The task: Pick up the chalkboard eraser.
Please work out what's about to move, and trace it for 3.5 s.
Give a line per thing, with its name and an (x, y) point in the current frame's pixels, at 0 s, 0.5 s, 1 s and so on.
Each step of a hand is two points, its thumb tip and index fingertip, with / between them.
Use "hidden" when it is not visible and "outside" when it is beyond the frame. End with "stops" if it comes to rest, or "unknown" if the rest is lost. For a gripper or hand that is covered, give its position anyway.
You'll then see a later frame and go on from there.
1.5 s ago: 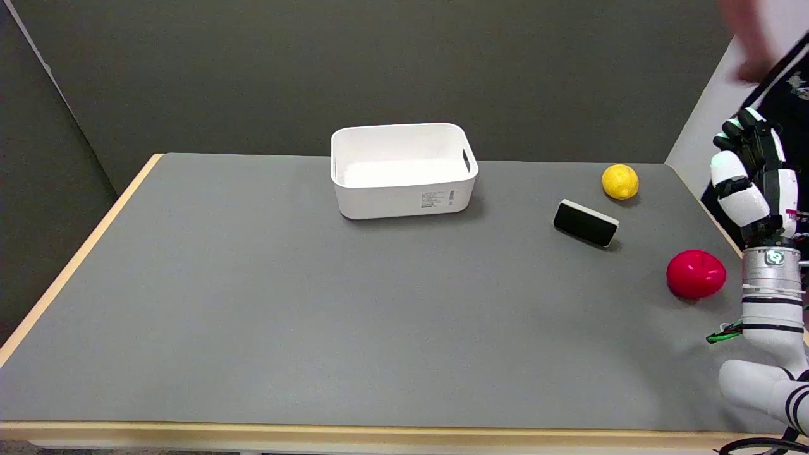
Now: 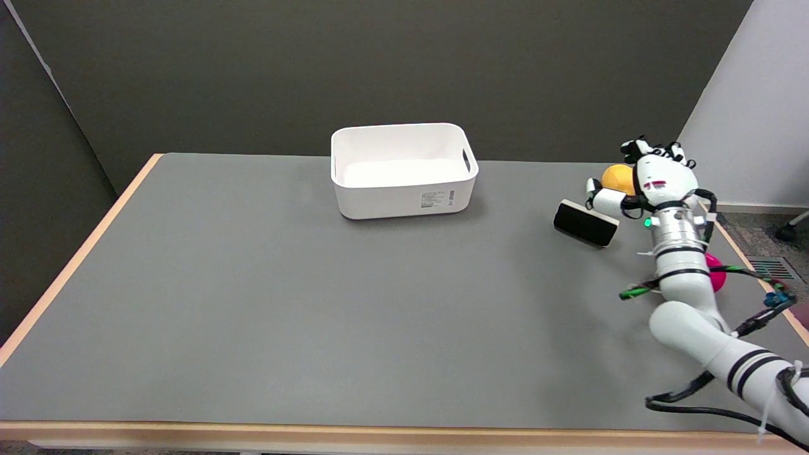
black and white chalkboard eraser: (585, 222) (585, 222) (585, 222) (586, 222) (586, 220) (579, 211) (566, 196) (554, 180)
white five-fingered robot hand: (592, 182)/(626, 149) (580, 201)/(621, 166) (568, 220)/(617, 183) (567, 234)/(614, 199) (567, 233)/(608, 203) (561, 224)/(597, 195) (550, 210)/(583, 179) (539, 196)/(569, 163)

